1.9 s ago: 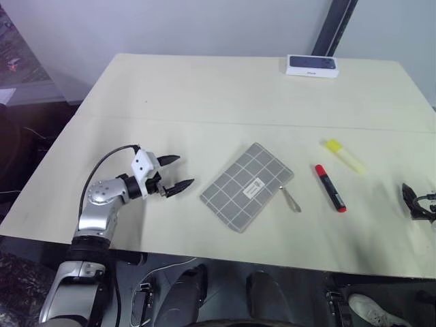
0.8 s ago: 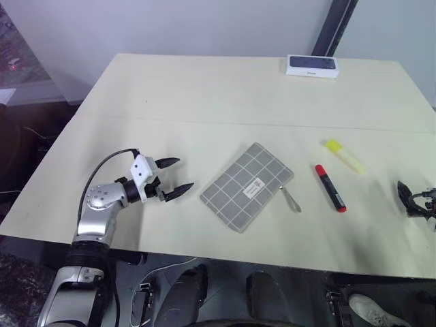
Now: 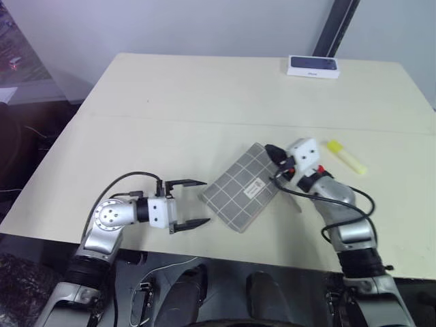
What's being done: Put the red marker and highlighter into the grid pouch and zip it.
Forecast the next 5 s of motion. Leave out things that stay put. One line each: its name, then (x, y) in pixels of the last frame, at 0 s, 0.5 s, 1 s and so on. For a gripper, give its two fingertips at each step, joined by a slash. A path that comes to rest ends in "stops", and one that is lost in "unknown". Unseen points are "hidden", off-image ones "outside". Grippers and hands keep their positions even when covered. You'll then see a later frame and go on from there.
gray grid zipper pouch: (247, 187) (245, 186) (246, 182) (237, 168) (233, 156) (235, 157) (229, 157) stops
left gripper: (207, 183)/(211, 219) (230, 190)/(230, 225) (239, 198)/(234, 212) (227, 184)/(228, 190) (211, 167)/(221, 172) (209, 166)/(220, 171) (211, 170)/(217, 176) (214, 173)/(216, 179) (216, 172)/(218, 178) (220, 175)/(219, 181) (221, 173)/(218, 180)
right gripper: (265, 146)/(268, 144) (268, 159)/(270, 157) (268, 158)/(270, 156) (281, 146)/(297, 138) (281, 154)/(302, 142) (258, 164)/(275, 156) (255, 173)/(261, 170) (241, 189)/(243, 187) (228, 190)/(230, 187) (226, 190)/(228, 187) (248, 190)/(264, 173)

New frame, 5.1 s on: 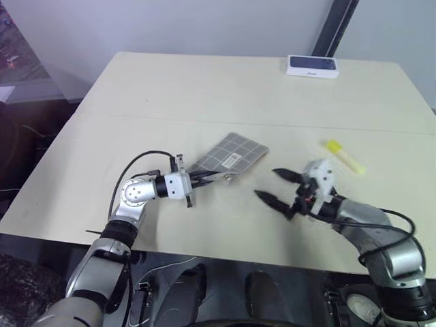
gray grid zipper pouch: (228, 157) (230, 158) (233, 159) (236, 159) (238, 155) (236, 156) (241, 163) (243, 171) (243, 179) (245, 178) (246, 168)
yellow highlighter: (345, 156) (345, 156) (345, 156) (327, 147) (283, 170) (275, 172) (270, 176) hidden hidden (250, 179) hidden
left gripper: (221, 172)/(217, 180) (221, 172)/(216, 181) (223, 174)/(216, 183) (225, 173)/(217, 183) (227, 164)/(221, 174) (226, 166)/(219, 176) (228, 174)/(218, 184) (231, 178)/(219, 187) (232, 180)/(222, 188) (232, 177)/(221, 186) (227, 173)/(218, 181)
right gripper: (254, 190)/(272, 170) (326, 154)/(360, 147) (334, 161)/(354, 158) (324, 158)/(338, 155) (284, 183)/(297, 177) (277, 183)/(289, 176) (273, 186)/(282, 176) (263, 191)/(270, 177) (250, 194)/(255, 176) (249, 203)/(267, 167) (307, 192)/(334, 174)

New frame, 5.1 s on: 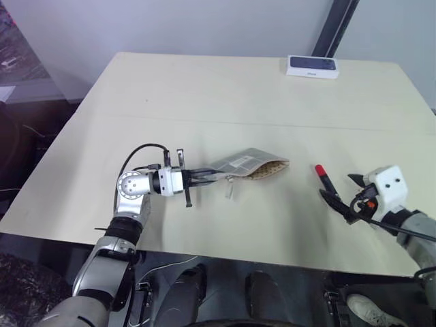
gray grid zipper pouch: (246, 166) (247, 167) (247, 167) (249, 171) (251, 177) (253, 175) (251, 164) (256, 165) (258, 167) (255, 163) (243, 163)
black marker with red cap: (330, 188) (324, 188) (295, 189) (280, 186) (260, 184) (257, 183) hidden hidden hidden hidden hidden
left gripper: (225, 172)/(217, 181) (228, 174)/(219, 183) (229, 175)/(220, 184) (233, 177)/(222, 186) (240, 175)/(229, 184) (241, 175)/(231, 184) (240, 178)/(230, 187) (246, 180)/(235, 188) (248, 181)/(236, 189) (221, 166)/(227, 174) (191, 138)/(202, 167)
right gripper: (319, 189)/(347, 175) (316, 197)/(331, 193) (298, 200)/(306, 193) (280, 192)/(285, 183) (263, 192)/(266, 177) (262, 201)/(271, 179) (267, 215)/(283, 193) (261, 204)/(271, 192) (268, 187)/(272, 186) (302, 170)/(305, 168) (314, 195)/(337, 180)

